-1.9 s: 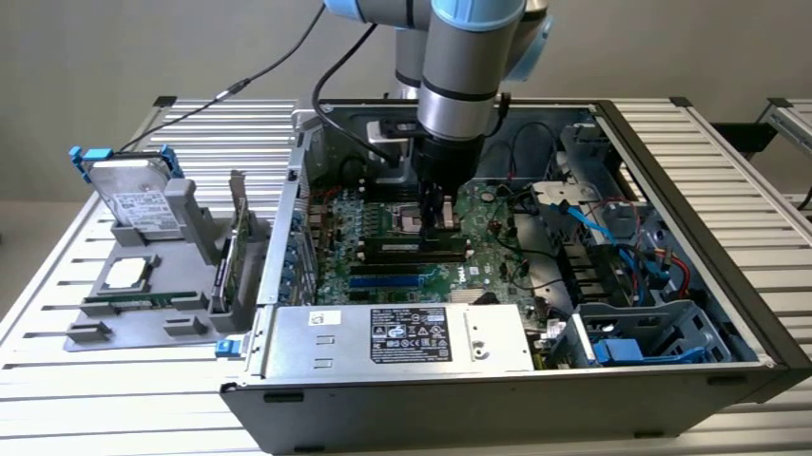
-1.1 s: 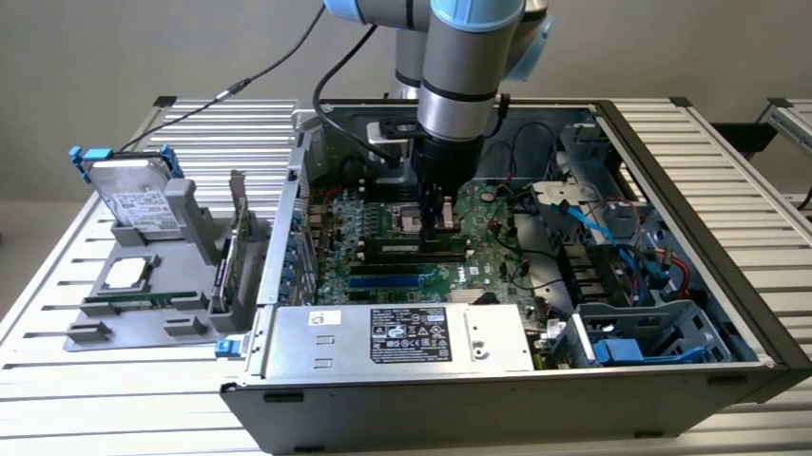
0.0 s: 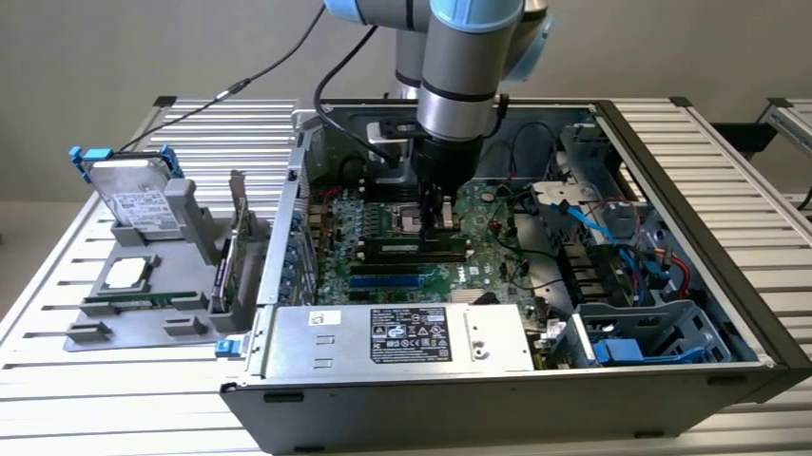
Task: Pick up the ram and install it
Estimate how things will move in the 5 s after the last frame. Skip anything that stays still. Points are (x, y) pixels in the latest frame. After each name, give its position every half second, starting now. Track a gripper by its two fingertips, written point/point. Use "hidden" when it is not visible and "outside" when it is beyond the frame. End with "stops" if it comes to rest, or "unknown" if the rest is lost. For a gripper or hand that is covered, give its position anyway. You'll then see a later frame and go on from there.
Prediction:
gripper: (427, 246)/(427, 248) (426, 247)/(427, 248) (426, 247)/(427, 249) (426, 248)/(427, 249) (425, 244)/(427, 253) (424, 238)/(428, 256) (422, 229)/(427, 248) (423, 226)/(427, 244) (424, 234)/(425, 236) stops

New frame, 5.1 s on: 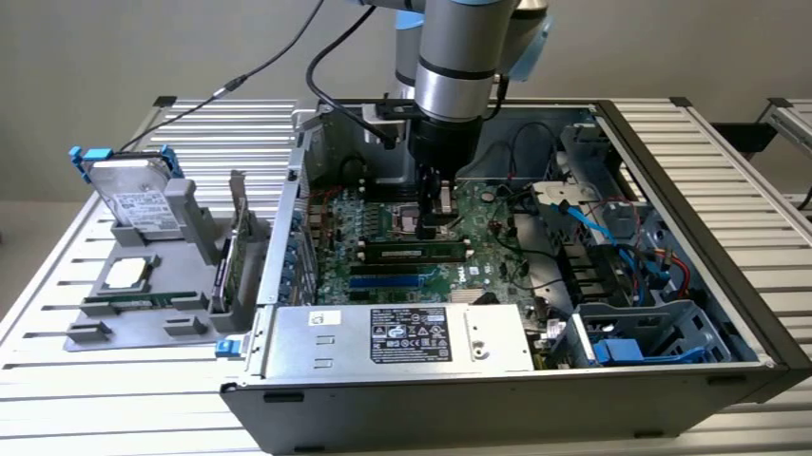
gripper: (425, 235)/(425, 235) (426, 235)/(426, 235) (439, 235)/(439, 235) (443, 237)/(443, 237) (442, 240)/(442, 240) (442, 241)/(442, 241) (442, 242)/(442, 242) (442, 243)/(442, 243) (442, 243)/(442, 243) (441, 241)/(441, 241) (432, 240)/(432, 240)

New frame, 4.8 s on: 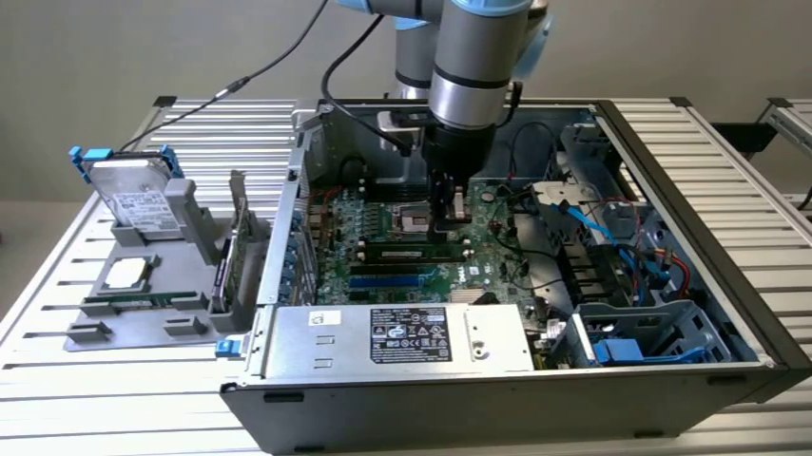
gripper: (437, 240)/(437, 240) (424, 240)/(424, 240) (411, 240)/(411, 240) (405, 241)/(405, 241) (404, 243)/(404, 243) (404, 244)/(404, 244) (404, 245)/(404, 245) (404, 245)/(404, 245) (405, 238)/(405, 238) (413, 233)/(413, 233) (425, 232)/(425, 232)

